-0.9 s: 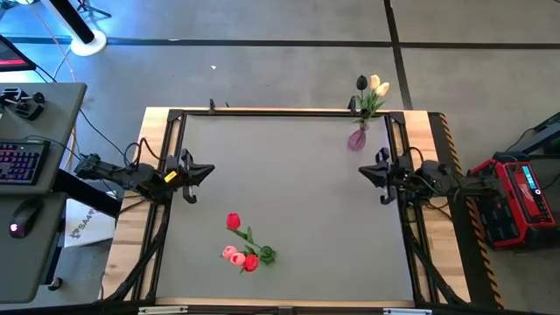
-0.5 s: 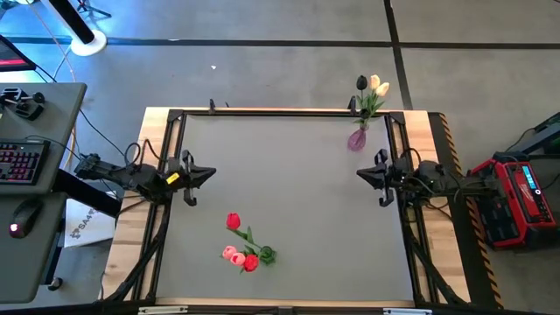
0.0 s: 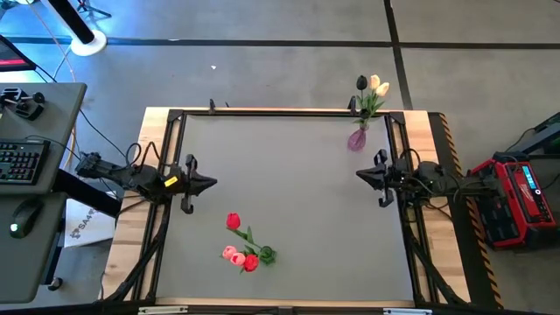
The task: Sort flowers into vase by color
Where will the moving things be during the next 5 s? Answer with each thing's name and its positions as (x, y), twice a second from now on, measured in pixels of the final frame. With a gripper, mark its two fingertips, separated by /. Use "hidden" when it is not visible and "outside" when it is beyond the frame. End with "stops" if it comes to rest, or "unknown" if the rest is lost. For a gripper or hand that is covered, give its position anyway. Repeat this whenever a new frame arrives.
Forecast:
robot's right gripper: (357, 172)/(357, 172) (356, 173)/(356, 173) (353, 179)/(353, 179) (353, 183)/(353, 183) stops

